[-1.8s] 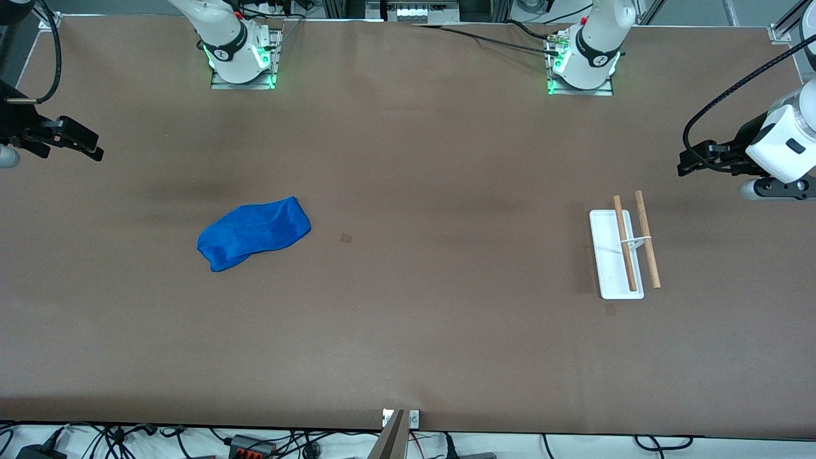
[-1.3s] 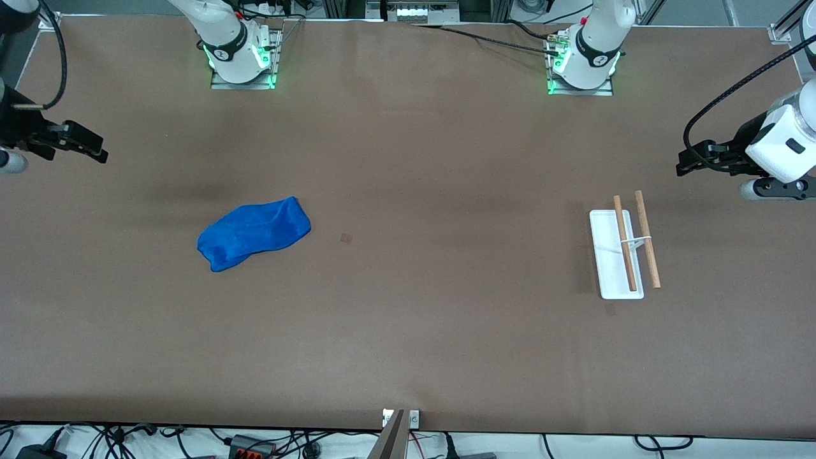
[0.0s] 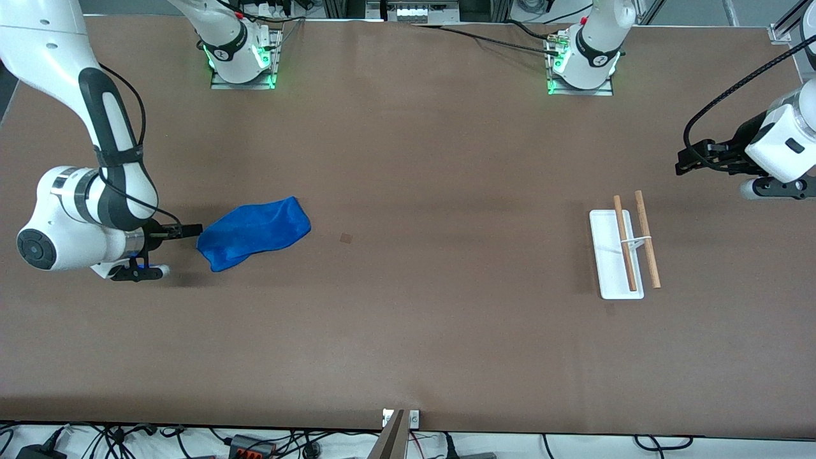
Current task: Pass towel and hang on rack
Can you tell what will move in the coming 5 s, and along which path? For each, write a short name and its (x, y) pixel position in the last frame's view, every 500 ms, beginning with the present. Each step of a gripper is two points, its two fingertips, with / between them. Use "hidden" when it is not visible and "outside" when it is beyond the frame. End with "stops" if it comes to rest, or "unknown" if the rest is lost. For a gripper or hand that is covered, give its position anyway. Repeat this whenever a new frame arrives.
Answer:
blue towel: (254, 232) (254, 232) (255, 231) (256, 231) (247, 234) (257, 227) (325, 193) (393, 160) (406, 151) stops
robot's left gripper: (679, 168)/(727, 168) (679, 168)/(727, 168) (679, 168)/(727, 168) (677, 166)/(726, 166) (677, 165)/(725, 165) (676, 165)/(724, 165) (658, 162)/(705, 164) (609, 158)/(644, 177) (571, 157)/(584, 194) (508, 145)/(505, 188) (452, 136)/(447, 179)
robot's right gripper: (166, 229)/(198, 228) (178, 231)/(203, 239) (194, 227)/(216, 242) (206, 228)/(216, 235) (206, 232)/(206, 233) (239, 214)/(240, 214) (315, 155)/(316, 155) (382, 133)/(383, 132) (402, 125)/(404, 124) stops

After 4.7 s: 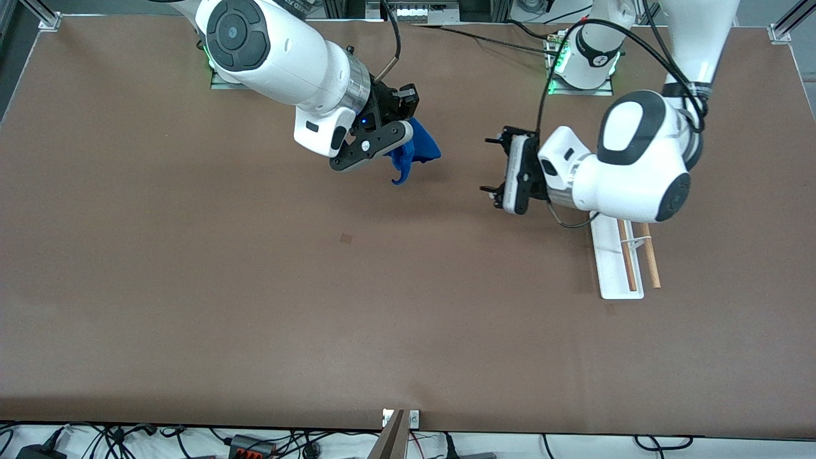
blue towel: (412, 148) (411, 150) (411, 151) (411, 152) (409, 152) (408, 153) (409, 153) (428, 173) (458, 183) (512, 194) (576, 208)
robot's left gripper: (488, 140)/(483, 183) (438, 133)/(433, 176) (425, 132)/(422, 173) (426, 133)/(423, 173) (423, 130)/(420, 167) (412, 130)/(410, 152) (412, 143)/(412, 145) (424, 154)/(423, 156) (453, 152)/(453, 154) (516, 158)/(516, 160) (591, 175)/(591, 177)
robot's right gripper: (405, 125)/(407, 125) (405, 126)/(406, 125) (404, 126)/(405, 125) (404, 126)/(405, 125) (405, 125)/(406, 124) (404, 126)/(405, 126) (402, 127)/(404, 126) (396, 128)/(407, 122) (358, 148)/(399, 132) (355, 162)/(397, 146) (301, 203)/(345, 196)

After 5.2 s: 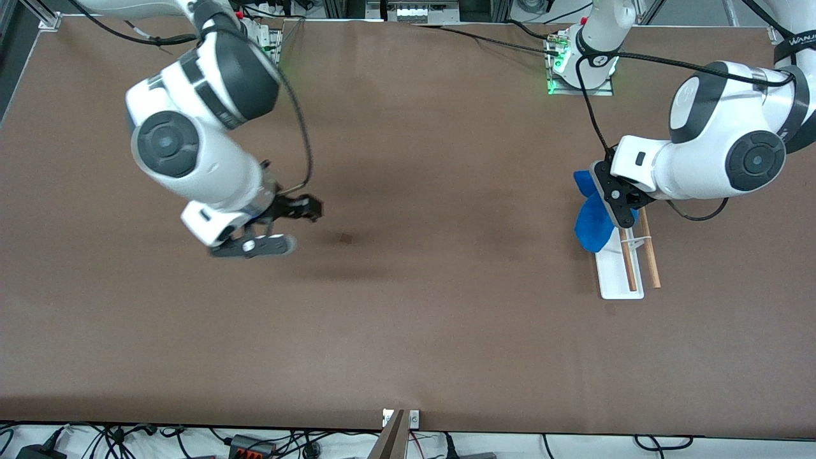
blue towel: (598, 213) (598, 228) (598, 243) (612, 252) (625, 252) (628, 252) (628, 251) (629, 251) (630, 251) stops
robot's left gripper: (604, 175)/(605, 176) (624, 183)/(625, 184) (629, 206)/(630, 207) (647, 224)/(648, 225) (661, 224)/(662, 225) (663, 224)/(664, 227) (664, 226)/(666, 230) (675, 229)/(676, 231) (669, 226)/(676, 241) (678, 219)/(686, 239) (688, 215)/(697, 234)
robot's right gripper: (267, 220)/(311, 218) (195, 244)/(240, 248) (130, 246)/(176, 255) (59, 229)/(106, 235) (38, 201)/(90, 204) (46, 180)/(97, 183) (49, 181)/(101, 184) (41, 180)/(94, 182) stops

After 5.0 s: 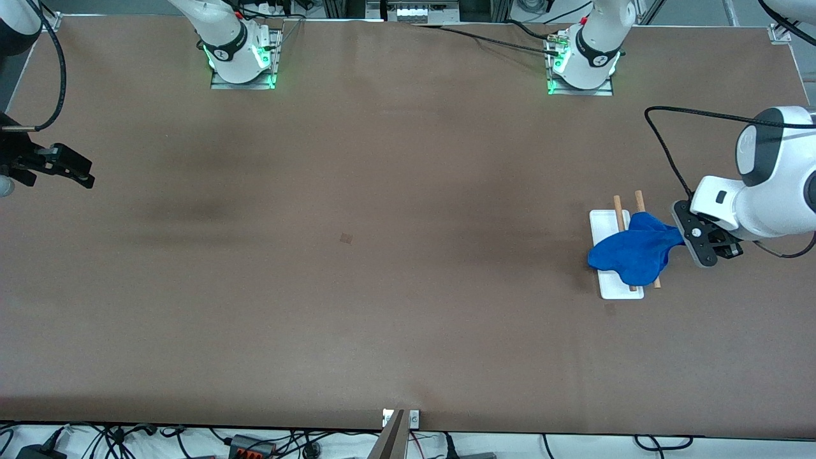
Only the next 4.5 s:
robot's left gripper: (688, 215)/(697, 234) (703, 214)/(717, 232) (694, 207)/(713, 223) (686, 183)/(707, 192) (684, 170)/(726, 178) (681, 167)/(728, 174) (690, 165)/(737, 164) (691, 158)/(738, 156) stops
robot's right gripper: (35, 181)/(89, 183) (34, 179)/(88, 181) (40, 174)/(92, 176) (45, 176)/(97, 178) (52, 177)/(103, 178) (48, 167)/(99, 168) stops

